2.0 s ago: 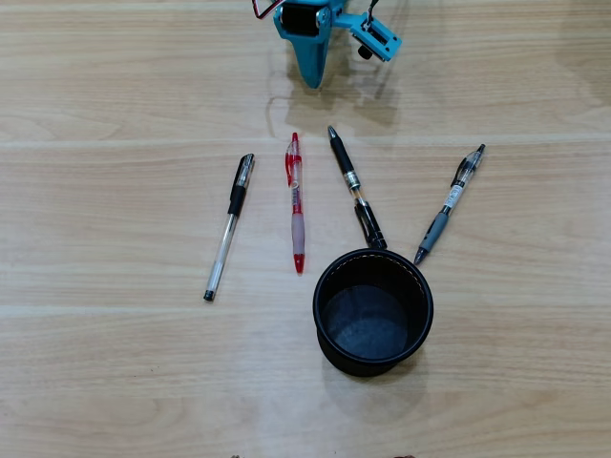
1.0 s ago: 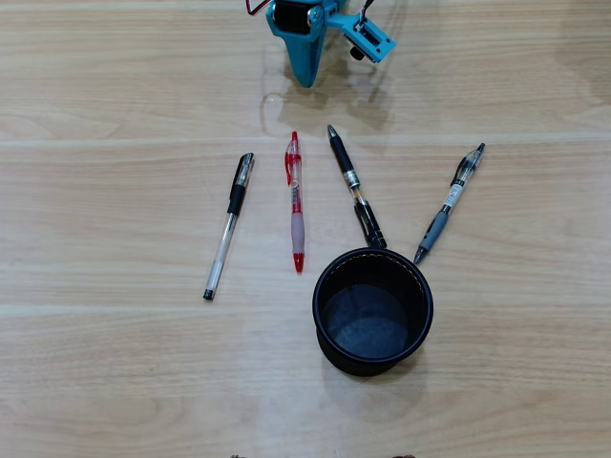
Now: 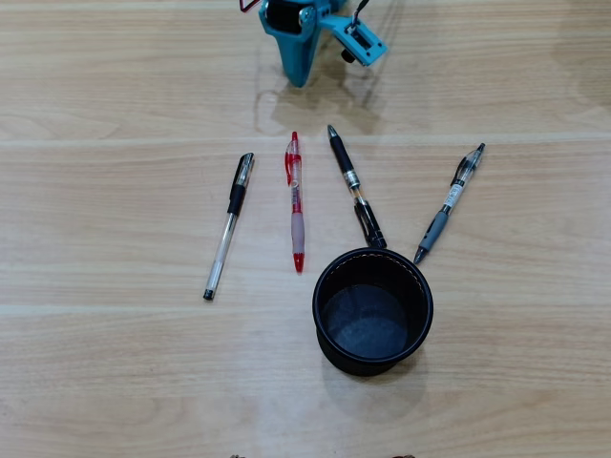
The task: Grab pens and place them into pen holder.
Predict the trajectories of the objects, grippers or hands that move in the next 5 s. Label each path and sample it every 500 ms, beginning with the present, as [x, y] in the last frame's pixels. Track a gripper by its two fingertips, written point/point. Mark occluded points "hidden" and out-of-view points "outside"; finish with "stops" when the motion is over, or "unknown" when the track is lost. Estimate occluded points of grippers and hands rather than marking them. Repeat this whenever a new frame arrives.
clear pen with black cap: [228, 227] [228, 227] [228, 227] [228, 227] [225, 229] [262, 186] [384, 260] [383, 321] [344, 298] [361, 326] [361, 326]
gripper: [300, 84]/[300, 84] [289, 80]/[289, 80] [283, 119]/[245, 125] [265, 197]/[229, 200] [239, 219]/[234, 219] [216, 198]/[208, 198] [423, 268]/[415, 270] [394, 322]/[373, 325] [310, 229]/[300, 229] [297, 84]/[283, 87] [301, 160]/[271, 169]

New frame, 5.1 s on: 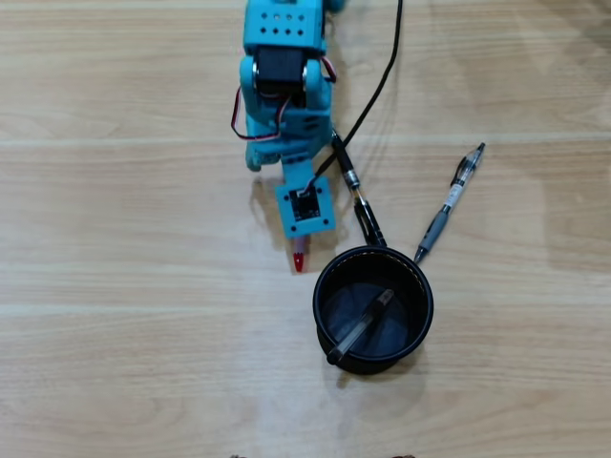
clear pen with black cap: [361, 326] [361, 326] [361, 326] [361, 326] [364, 338] [369, 350] [372, 359] [376, 361] [381, 365] stops
red pen: [296, 202] [288, 199] [282, 211] [317, 266] [328, 278] [332, 280] [334, 280] [333, 274] [321, 264] [303, 269] [373, 324]
black round pen holder: [373, 310] [373, 310] [373, 310] [373, 310] [380, 324] [388, 338] [392, 345] [396, 348] [401, 351] stops
gripper: [303, 167]/[274, 176] [293, 186]/[286, 188] [252, 152]/[251, 152] [271, 155]/[251, 159] [329, 236]/[313, 239] [342, 281]/[325, 284] [281, 271]/[256, 274] [335, 255]/[311, 256] [348, 275]/[330, 276] [294, 278]/[289, 278] [408, 332]/[400, 333]

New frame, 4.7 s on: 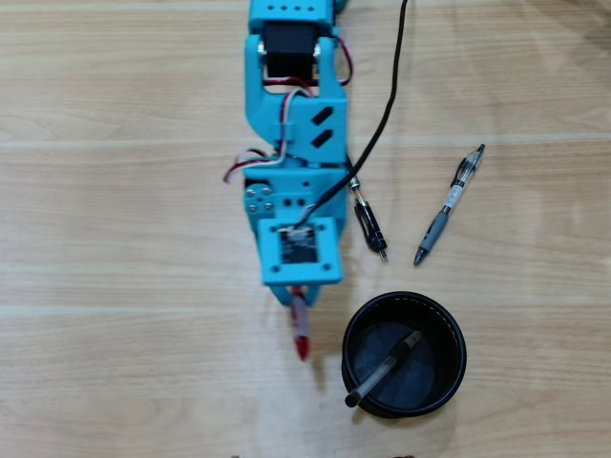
clear pen with black cap: [384, 368] [384, 368] [389, 375] [392, 379] [392, 379] [392, 379] [392, 379] [392, 379] [405, 383] stops
red pen: [298, 288] [423, 347] [422, 357] [422, 364] [422, 364] [422, 364] [422, 364] [422, 364] [425, 360] stops
black retractable pen: [358, 193] hidden hidden [358, 193] [356, 193] [344, 193] [377, 228] [414, 329] [414, 364] stops
gripper: [305, 311]/[298, 311] [431, 360]/[423, 361] [436, 379]/[419, 382] [355, 182]/[348, 186] [369, 184]/[348, 202] [351, 192]/[343, 198] [367, 226]/[361, 228] [424, 351]/[414, 353] [428, 371]/[407, 374] [464, 153]/[442, 166] [497, 160]/[471, 163]

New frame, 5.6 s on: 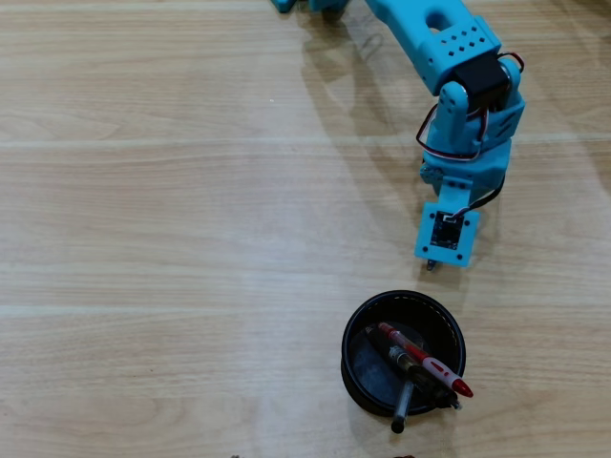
clear pen with black cap: [409, 385] [409, 385] [409, 385] [409, 385] [409, 385] [387, 398] [376, 405] stops
red pen: [426, 360] [426, 360] [426, 360] [426, 360] [426, 360] [405, 370] [393, 375] stops
black retractable pen: [412, 367] [412, 367] [412, 367] [412, 367] [412, 367] [392, 379] [381, 385] stops
pen with grey grip: [453, 207] [448, 205] [454, 210] [474, 223] [517, 258] [455, 332] [397, 355] [370, 374] [364, 384] stops
black round pen holder: [404, 354] [404, 354] [404, 354] [404, 354] [404, 354] [382, 365] [369, 370] stops
gripper: [464, 207]/[462, 207] [463, 192]/[460, 192] [471, 220]/[443, 224] [454, 237]/[448, 237] [550, 265]/[541, 268] [462, 353]/[453, 355] [409, 363]/[399, 364] [376, 389]/[363, 390] [370, 384]/[356, 385] [357, 105]/[353, 107] [329, 75]/[325, 81]

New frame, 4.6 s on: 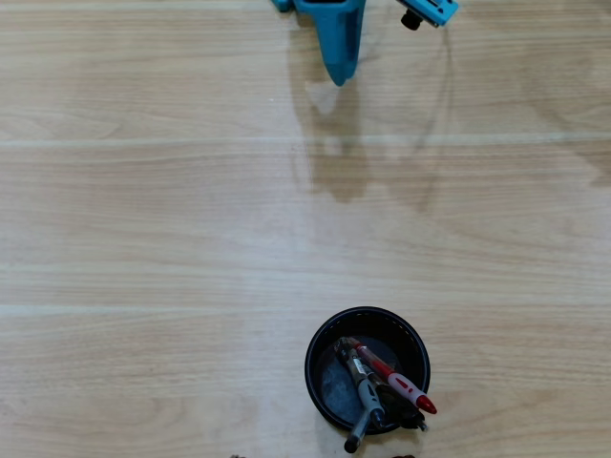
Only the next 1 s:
gripper: [349, 80]/[346, 83] [331, 75]/[327, 80] [359, 74]/[359, 75]

